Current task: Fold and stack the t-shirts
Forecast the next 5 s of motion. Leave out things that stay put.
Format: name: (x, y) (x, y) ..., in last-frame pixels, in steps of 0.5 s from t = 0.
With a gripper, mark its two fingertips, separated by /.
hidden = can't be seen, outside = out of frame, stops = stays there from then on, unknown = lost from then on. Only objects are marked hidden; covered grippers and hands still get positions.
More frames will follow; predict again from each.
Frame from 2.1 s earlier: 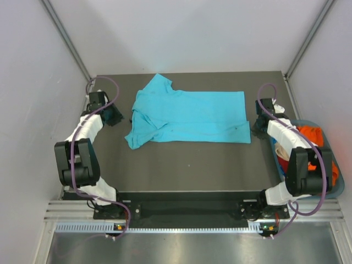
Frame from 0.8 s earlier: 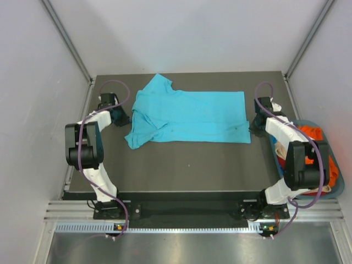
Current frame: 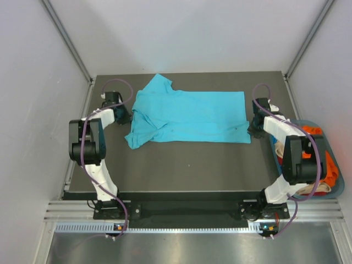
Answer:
robot's left gripper: (131, 120)/(131, 120) (140, 115)/(140, 115) (134, 116)/(139, 114) (128, 110)/(132, 109) (130, 114)/(133, 113) (128, 106)/(128, 106) (120, 105)/(125, 104) (120, 124)/(125, 121) (127, 140)/(133, 136) (125, 139)/(130, 135) (122, 141)/(128, 136)
robot's right gripper: (253, 135)/(254, 136) (253, 135)/(254, 136) (254, 130)/(255, 131) (253, 130)/(255, 131) (254, 129)/(255, 130) (254, 130)/(255, 130) (253, 130)/(255, 131) (250, 135)/(252, 136) (247, 140)/(250, 142) stops

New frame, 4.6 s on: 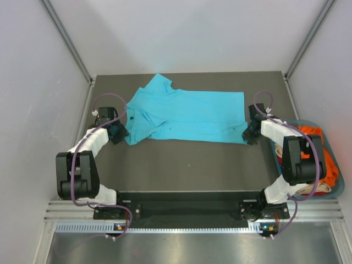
turquoise t-shirt: (182, 114) (182, 114) (182, 114) (182, 116) (182, 119) stops
robot's left gripper: (122, 139)/(127, 135) (123, 142)/(128, 137) (126, 141)/(128, 140) (122, 143)/(122, 143) (120, 149)/(120, 149) (115, 147)/(121, 142) (128, 125)/(133, 119) (110, 124)/(113, 118) (109, 138)/(112, 132) (117, 146)/(119, 141) (118, 146)/(120, 141)
robot's right gripper: (246, 140)/(248, 142) (246, 141)/(249, 143) (246, 142)/(249, 144) (249, 143)/(249, 143) (250, 146)/(250, 146) (251, 146)/(253, 147) (229, 124)/(239, 126) (169, 111)/(180, 109) (155, 120)/(165, 116) (147, 120)/(156, 116) (141, 129)/(149, 124)

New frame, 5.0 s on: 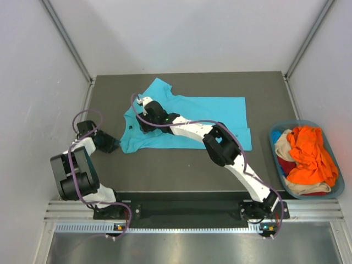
robot's left gripper: (118, 146)/(120, 141) (119, 146)/(120, 142) (116, 146)/(119, 142) (118, 142)/(121, 138) (128, 152)/(131, 148) (126, 153)/(130, 149) (124, 139)/(124, 139) (124, 137)/(125, 136) (120, 141)/(123, 139) (131, 136)/(134, 133) (131, 141)/(134, 138)
robot's right gripper: (141, 129)/(149, 124) (146, 125)/(148, 124) (148, 122)/(148, 122) (151, 118)/(151, 118) (152, 119)/(152, 119) (153, 120)/(153, 120) (154, 119)/(154, 119) (159, 115)/(159, 115) (163, 112)/(166, 112) (162, 114)/(170, 111) (159, 123)/(168, 118)

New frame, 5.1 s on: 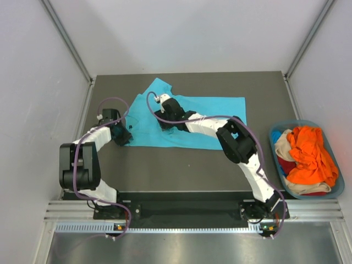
robot's left gripper: (129, 142)/(132, 139) (127, 143)/(130, 140) (119, 147)/(122, 144) (130, 135)/(134, 131) (126, 144)/(130, 141) (125, 118)/(132, 113) (133, 97)/(138, 93) (137, 90)/(142, 87) (137, 91)/(142, 89) (139, 92)/(141, 91) (143, 92)/(147, 91)
robot's right gripper: (161, 125)/(169, 120) (172, 120)/(177, 118) (184, 114)/(188, 113) (211, 131)/(214, 131) (220, 145)/(222, 145) (220, 123)/(226, 123) (228, 96)/(234, 97) (235, 99)/(242, 101) (237, 98)/(241, 99) (237, 99)/(238, 99) (237, 99)/(237, 99)

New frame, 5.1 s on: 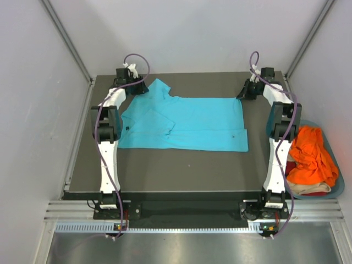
turquoise t-shirt: (180, 122) (180, 121) (180, 120) (181, 122) (182, 124) (182, 125) (182, 128) stops
robot's left gripper: (143, 92)/(148, 91) (146, 91)/(146, 91) (144, 89)/(144, 89) (141, 91)/(141, 91) (137, 93)/(137, 93) (133, 99)/(133, 99) (133, 108)/(133, 108) (133, 117)/(133, 117) (127, 119)/(134, 116) (132, 120)/(140, 117) (137, 123)/(137, 123)
robot's right gripper: (237, 98)/(237, 99) (237, 97)/(237, 97) (238, 94)/(238, 94) (239, 97)/(239, 97) (241, 100)/(241, 100) (246, 104)/(246, 104) (246, 109)/(246, 109) (245, 116)/(246, 116) (243, 119)/(248, 119) (242, 114)/(247, 116) (242, 123)/(245, 125)

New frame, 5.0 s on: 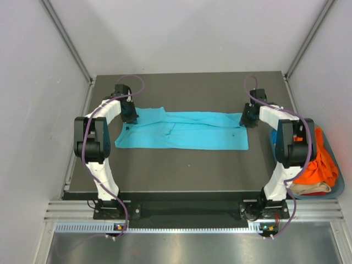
robot's left gripper: (137, 123)/(137, 123) (132, 122)/(132, 122) (130, 123)/(130, 123) (128, 121)/(134, 119) (129, 108)/(134, 106) (132, 106)/(137, 104) (132, 107)/(136, 105) (133, 107)/(137, 106) (132, 108)/(135, 107) (134, 108)/(134, 108) (136, 107)/(136, 107)
robot's right gripper: (242, 125)/(245, 126) (244, 124)/(244, 124) (245, 123)/(245, 123) (243, 120)/(247, 121) (236, 113)/(242, 115) (233, 113)/(239, 115) (232, 113)/(238, 115) (232, 113)/(238, 114) (232, 112)/(238, 114) (232, 109)/(238, 111) (230, 110)/(236, 111)

